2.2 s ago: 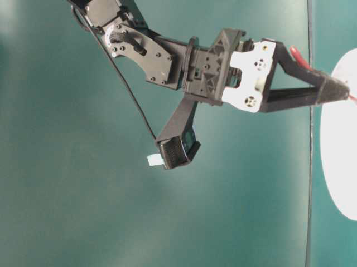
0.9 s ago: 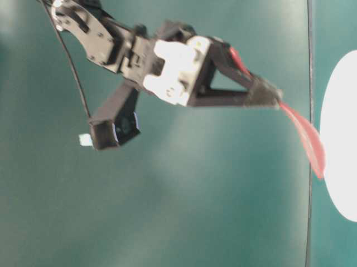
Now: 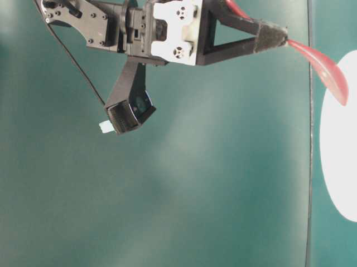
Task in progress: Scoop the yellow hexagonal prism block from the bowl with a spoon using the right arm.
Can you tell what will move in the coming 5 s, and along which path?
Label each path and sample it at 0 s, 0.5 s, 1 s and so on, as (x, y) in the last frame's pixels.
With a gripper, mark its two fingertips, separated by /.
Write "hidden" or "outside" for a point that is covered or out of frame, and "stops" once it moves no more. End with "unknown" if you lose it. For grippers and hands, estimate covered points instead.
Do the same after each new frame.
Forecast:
red plastic spoon: (296, 46) (326, 49) (326, 52) (320, 64) (313, 71) (308, 70) (295, 79) (246, 60) (275, 19) hidden hidden
robot's right gripper: (279, 45)/(279, 39) (315, 43)/(310, 37) (318, 50)/(313, 44) (308, 62)/(305, 56) (289, 77)/(288, 70) (285, 78)/(285, 71) (248, 82)/(252, 76) (202, 59)/(209, 55) (201, 14)/(209, 14) outside outside

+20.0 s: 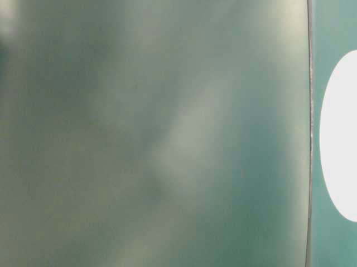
red plastic spoon: hidden hidden hidden hidden hidden hidden (320, 23) (313, 33) (315, 50) (319, 63) (324, 58)
robot's right gripper: outside outside outside outside outside outside outside (281, 3)/(276, 16) (300, 39)/(297, 46) (309, 53)/(307, 59) (316, 50)/(313, 55)

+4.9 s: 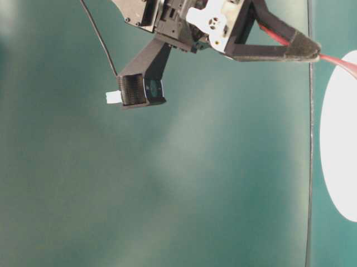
red plastic spoon: (322, 58) (329, 55) (336, 71) (336, 91) (331, 108) (325, 121) (325, 122) (326, 114) (320, 113) (315, 106) (313, 96)
yellow hexagonal block: hidden hidden hidden hidden hidden hidden hidden hidden (346, 167) (331, 159) (325, 149)
robot's right gripper: (313, 50)/(311, 55) (325, 49)/(321, 54) (335, 70)/(330, 72) (330, 94)/(324, 93) (325, 113)/(318, 110) (316, 126)/(309, 122) (315, 128)/(308, 123) (317, 115)/(309, 111) (310, 104)/(301, 102) (298, 96)/(290, 95) (306, 76)/(295, 78)

